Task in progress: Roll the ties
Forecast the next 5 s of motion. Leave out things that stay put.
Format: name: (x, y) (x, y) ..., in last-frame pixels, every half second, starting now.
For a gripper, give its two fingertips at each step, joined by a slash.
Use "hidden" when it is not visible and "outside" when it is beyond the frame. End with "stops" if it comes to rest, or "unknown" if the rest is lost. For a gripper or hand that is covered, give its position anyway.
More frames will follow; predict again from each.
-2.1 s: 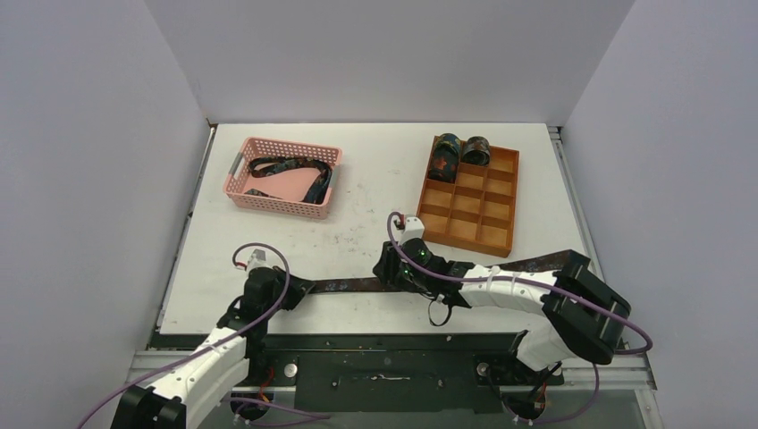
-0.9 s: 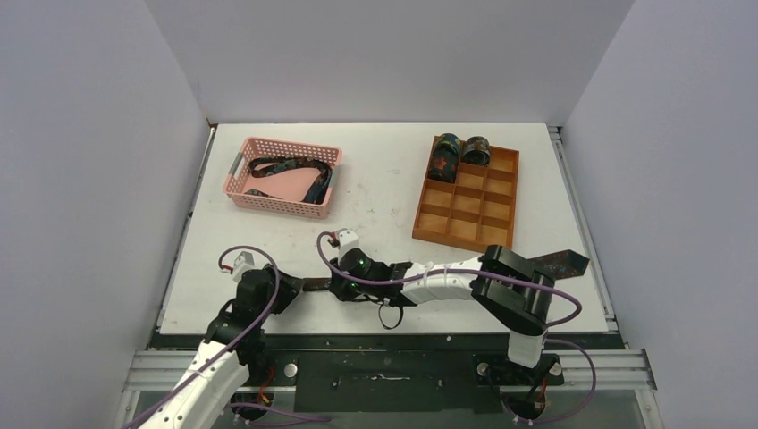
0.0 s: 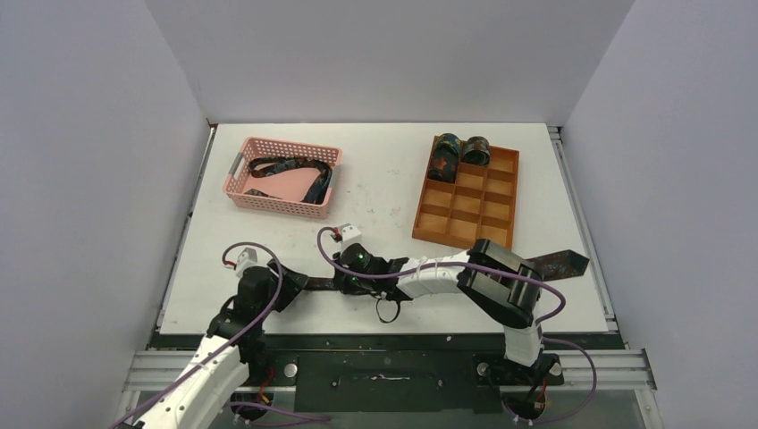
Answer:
dark patterned tie: (462, 277) (462, 277) (462, 277) (462, 277) (461, 278) (459, 279) (459, 279) (459, 279) (459, 279) (454, 279) (446, 279)
robot's left gripper: (296, 288)/(305, 278) (300, 284)/(307, 276) (304, 282)/(306, 280) (305, 277)/(305, 277) (305, 275)/(305, 275) stops
robot's right gripper: (334, 281)/(334, 281) (334, 281)/(335, 281) (335, 281)/(335, 281) (335, 284)/(339, 282) (323, 280)/(324, 279) (325, 286)/(326, 286) (329, 281)/(329, 281) (335, 276)/(335, 276) (331, 278)/(332, 277) (326, 279)/(326, 279) (310, 278)/(310, 278)

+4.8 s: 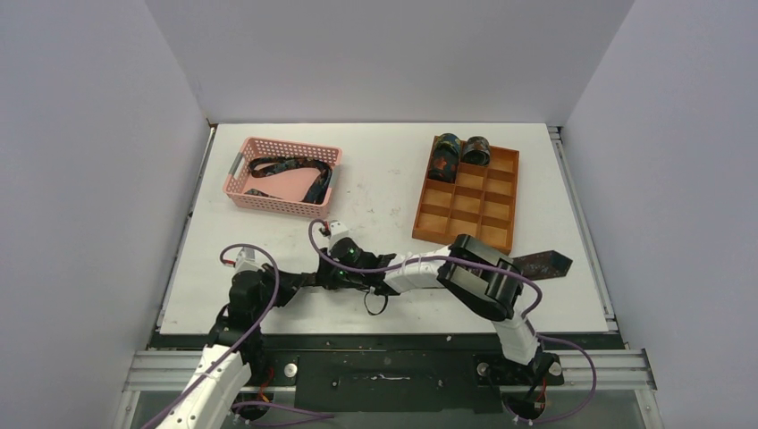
robot's left gripper: (304, 276)/(304, 276) (299, 266)/(299, 266) (302, 269)/(302, 269) (296, 263)/(296, 263) (293, 261)/(293, 261) (294, 261)/(294, 261) (293, 261)/(293, 261) (302, 263)/(302, 263) (300, 263)/(300, 263) (305, 268)/(305, 268) (323, 274)/(323, 274)
robot's right gripper: (315, 279)/(315, 279) (305, 279)/(305, 279) (295, 279)/(295, 279) (298, 274)/(303, 273) (316, 269)/(322, 268) (318, 271)/(319, 271) (310, 272)/(310, 272) (297, 280)/(297, 280) (307, 275)/(307, 275) (330, 265)/(330, 265) (369, 259)/(369, 259)

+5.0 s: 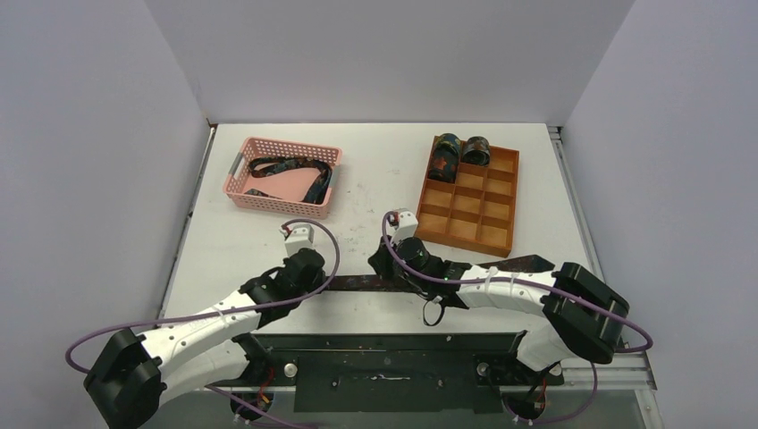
robot's left gripper: (324, 274)/(324, 274) (326, 280)/(326, 280) (324, 279)/(334, 279) (316, 273)/(332, 270) (287, 280)/(298, 270) (295, 281)/(308, 267) (296, 282)/(309, 268) (296, 282)/(309, 268) (299, 286)/(312, 272) (305, 281)/(312, 273) (310, 277)/(310, 277)
robot's right gripper: (369, 259)/(370, 259) (373, 262)/(374, 262) (374, 263)/(374, 262) (368, 266)/(369, 265) (318, 280)/(319, 279) (322, 275)/(323, 275) (328, 280)/(330, 280) (319, 270)/(320, 270) (328, 278)/(329, 278) stops

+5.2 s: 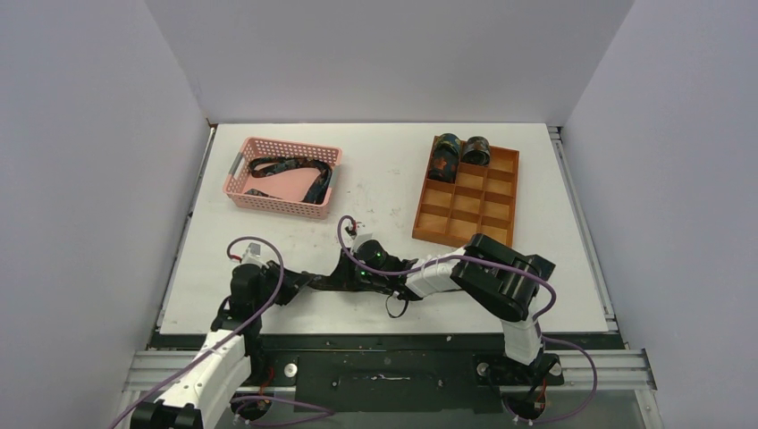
robot's left gripper: (309, 278)/(310, 277) (312, 277)/(313, 276) (306, 276)/(307, 276) (309, 277)/(311, 277) (310, 273)/(311, 273) (314, 275)/(315, 275) (319, 273)/(320, 273) (343, 275)/(345, 275) (355, 282)/(359, 283) (346, 278)/(375, 289) (329, 262)/(363, 263)
robot's right gripper: (330, 279)/(330, 278) (327, 280)/(327, 280) (308, 282)/(308, 282) (307, 282)/(308, 281) (322, 277)/(324, 277) (313, 283)/(314, 282) (350, 264)/(352, 264) (397, 258)/(399, 258) (411, 261)/(413, 261) (413, 263)/(416, 263) (398, 270)/(403, 270)

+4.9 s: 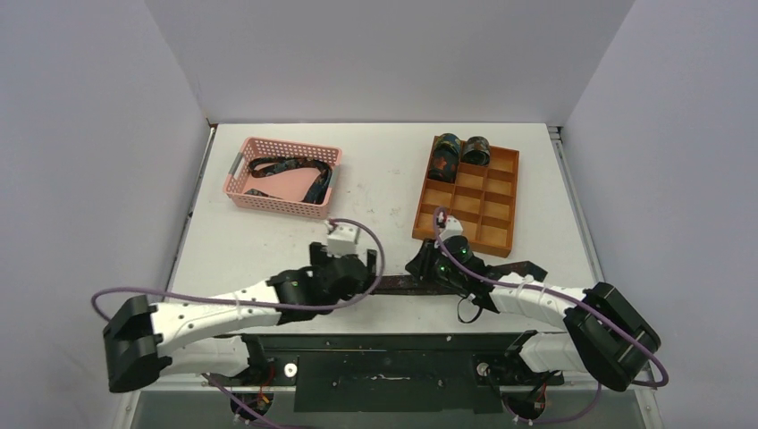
robot's left gripper: (338, 265)/(373, 270) (305, 275)/(324, 261) (315, 277)/(330, 263) (314, 277)/(329, 264) (312, 279)/(327, 266) (313, 284)/(328, 270) (315, 282)/(327, 270) (314, 283)/(327, 271) (314, 283)/(327, 270) (316, 280)/(330, 266) (317, 279)/(331, 265)
robot's right gripper: (406, 267)/(410, 267) (356, 279)/(370, 279) (347, 276)/(361, 277) (342, 275)/(357, 276) (340, 279)/(347, 280) (343, 280)/(345, 280) (344, 280)/(349, 280) (346, 277)/(360, 276) (355, 272)/(372, 271) (361, 271)/(363, 271) (361, 264)/(366, 263)

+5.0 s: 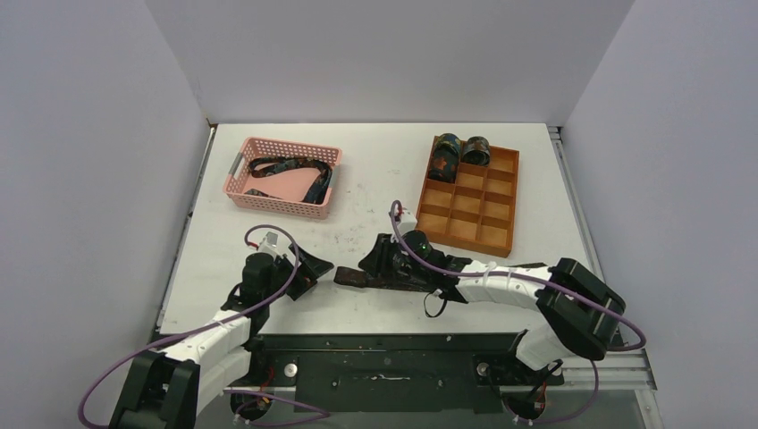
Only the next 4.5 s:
dark patterned tie: (442, 281) (443, 281) (443, 281) (443, 281) (443, 281) (443, 282) (435, 279) (422, 279) (415, 290) (417, 294)
robot's left gripper: (317, 279)/(332, 264) (321, 277)/(337, 262) (334, 277)/(345, 265) (346, 277)/(355, 266) (352, 277)/(356, 271) (351, 278)/(352, 276) (339, 267)/(340, 266) (320, 278)/(323, 277) (311, 277)/(314, 276) (313, 274)/(316, 274)
robot's right gripper: (360, 264)/(364, 263) (361, 272)/(364, 272) (370, 274)/(373, 274) (373, 274)/(376, 274) (372, 274)/(375, 274) (371, 276)/(374, 276) (386, 262)/(391, 261) (403, 264)/(407, 264) (388, 279)/(391, 280) (380, 282)/(391, 282)

